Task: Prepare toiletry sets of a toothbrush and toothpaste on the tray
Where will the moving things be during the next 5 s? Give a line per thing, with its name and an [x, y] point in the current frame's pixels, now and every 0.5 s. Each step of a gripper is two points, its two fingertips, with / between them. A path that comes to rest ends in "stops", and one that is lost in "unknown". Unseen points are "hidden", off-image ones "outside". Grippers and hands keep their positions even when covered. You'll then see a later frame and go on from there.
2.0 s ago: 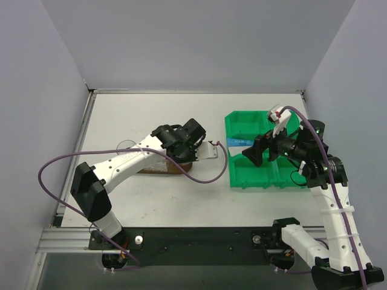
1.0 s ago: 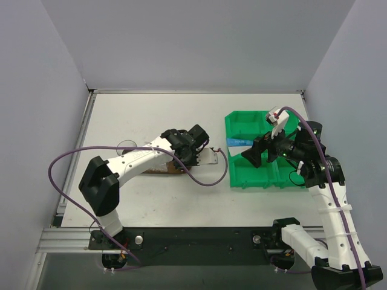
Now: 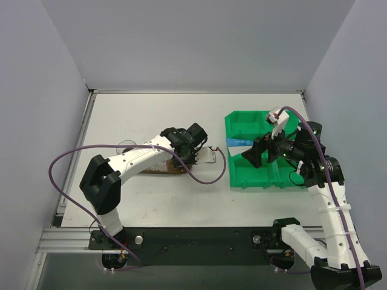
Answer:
robot's left gripper: [177, 161]/[177, 162] [177, 161]/[177, 162] [178, 159]/[178, 162] [179, 150]/[179, 166] [175, 133]/[180, 153] [151, 117]/[165, 135] [149, 124]/[163, 142] [148, 125]/[162, 142] stops
robot's right gripper: [242, 153]/[258, 140] [243, 153]/[259, 140] [243, 153]/[259, 140] [242, 153]/[258, 141] [242, 148]/[258, 139] [228, 147]/[243, 137] [223, 151]/[236, 141] [227, 152]/[238, 142] [229, 153]/[238, 144] [232, 151]/[238, 146] [234, 148]/[238, 144]

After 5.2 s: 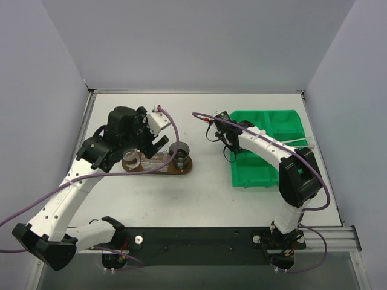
white toothpaste tube with orange cap: hidden hidden hidden hidden hidden [255, 129] [235, 112] [207, 112] [174, 121] [160, 126] [158, 130]
robot's left gripper: [147, 126]/[161, 144] [147, 127]/[161, 144] [147, 126]/[160, 144] [147, 127]/[161, 145] [147, 128]/[161, 146] [144, 122]/[160, 138] [122, 115]/[142, 124] [101, 115]/[121, 119] [98, 120]/[118, 123] [94, 120]/[114, 123] [97, 123]/[116, 128]
robot's right gripper: [236, 145]/[240, 141] [240, 142]/[243, 139] [246, 140]/[250, 136] [250, 139]/[253, 137] [253, 137]/[254, 136] [253, 127]/[255, 126] [239, 112]/[241, 111] [212, 110]/[214, 109] [175, 121]/[176, 119] [163, 124]/[164, 122] [160, 129]/[161, 127]

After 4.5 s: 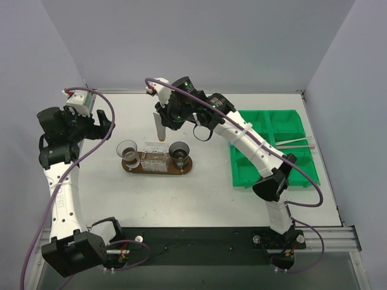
white toothpaste tube with orange cap: [160, 126] [158, 130] [157, 133] stops
robot's left gripper: [94, 120]/[114, 123] [97, 123]/[116, 128] [98, 125]/[117, 130] stops
robot's right gripper: [162, 124]/[164, 123] [160, 129]/[161, 127] [159, 131]/[161, 129] stops

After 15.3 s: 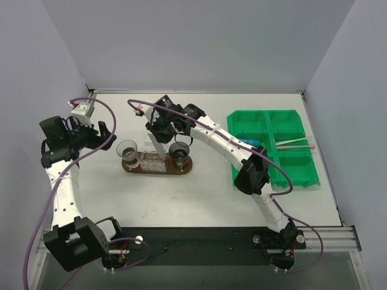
robot's right gripper: [158, 142]/[159, 140] [157, 144]/[160, 139] [157, 145]/[160, 139] [158, 142]/[161, 138] [160, 140]/[163, 136] [157, 139]/[164, 128] [154, 141]/[161, 130] [152, 141]/[158, 132] [154, 139]/[156, 135] stops

